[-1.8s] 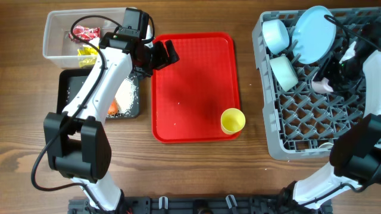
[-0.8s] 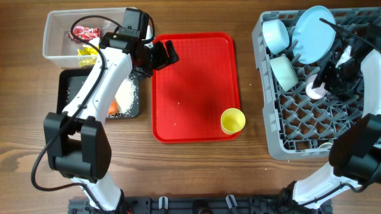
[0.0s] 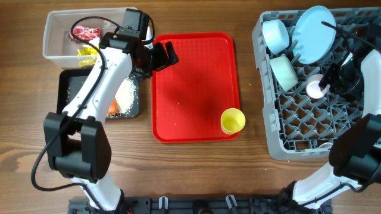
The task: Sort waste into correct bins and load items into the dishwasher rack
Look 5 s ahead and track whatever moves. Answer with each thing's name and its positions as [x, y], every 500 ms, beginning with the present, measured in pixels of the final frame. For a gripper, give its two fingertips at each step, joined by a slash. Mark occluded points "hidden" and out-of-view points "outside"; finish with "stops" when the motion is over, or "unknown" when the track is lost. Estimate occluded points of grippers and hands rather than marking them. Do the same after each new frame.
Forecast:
yellow cup: [233, 121] [233, 121] [233, 121] [233, 121] [227, 116] [223, 75] [216, 52] [213, 49] [214, 49] [213, 48] [260, 60]
robot's left gripper: [153, 72]/[178, 60] [153, 72]/[178, 60] [163, 78]/[189, 72] [205, 107]/[227, 120] [217, 111]/[217, 111] [204, 59]/[204, 59] [203, 49]/[203, 49] [202, 46]/[202, 46] [205, 46]/[205, 46] [203, 45]/[206, 45] [181, 52]/[194, 47]
robot's right gripper: [323, 90]/[339, 98] [334, 79]/[352, 91] [330, 52]/[356, 69] [327, 55]/[354, 70] [326, 57]/[353, 72] [271, 54]/[294, 57] [225, 54]/[231, 44] [222, 58]/[218, 46] [213, 55]/[212, 48] [213, 54]/[212, 47] [238, 41]/[246, 42]

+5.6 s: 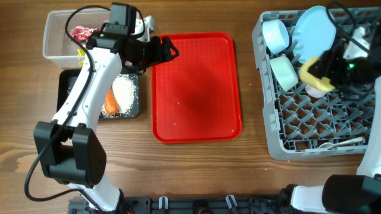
yellow cup: [317, 75] [322, 87] [328, 99] [334, 111] [327, 115] stops
robot's left gripper: [158, 60]/[178, 53] [156, 62]/[177, 56] [155, 63]/[175, 57] [154, 64]/[175, 57] [153, 64]/[174, 57] [153, 65]/[174, 58] stops
robot's right gripper: [310, 71]/[329, 81] [331, 93]/[349, 106] [330, 100]/[349, 112] [325, 105]/[343, 117] [319, 104]/[346, 123] [324, 96]/[351, 115] [309, 87]/[336, 102] [305, 93]/[333, 110] [313, 91]/[349, 107] [326, 92]/[365, 106] [268, 107]/[301, 99]

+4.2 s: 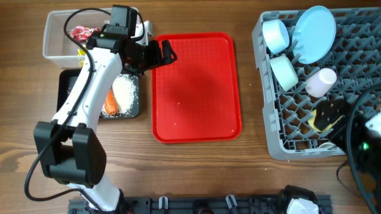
robot's left gripper: [151, 66]/[176, 58] [151, 66]/[176, 58] [151, 66]/[176, 58] [151, 66]/[176, 58] [148, 69]/[173, 61] [136, 38]/[167, 41] [99, 101]/[129, 101] [96, 108]/[128, 109] [101, 113]/[131, 113] stops
robot's right gripper: [319, 104]/[349, 128] [301, 89]/[343, 88] [261, 112]/[292, 103] [266, 111]/[296, 108] stops

